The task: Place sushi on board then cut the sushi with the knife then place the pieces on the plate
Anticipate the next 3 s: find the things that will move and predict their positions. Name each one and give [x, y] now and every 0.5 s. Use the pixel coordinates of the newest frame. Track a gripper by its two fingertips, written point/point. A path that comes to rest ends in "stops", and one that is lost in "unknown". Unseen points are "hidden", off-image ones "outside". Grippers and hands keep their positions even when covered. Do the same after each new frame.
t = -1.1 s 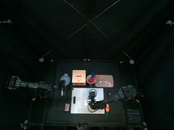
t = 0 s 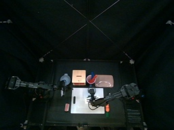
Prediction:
robot's right gripper: [89, 99]/[95, 98] [90, 91]/[96, 89] [92, 81]/[97, 77] [95, 75]/[98, 70] [95, 76]/[98, 72] [94, 78]/[97, 74] [94, 79]/[97, 75]

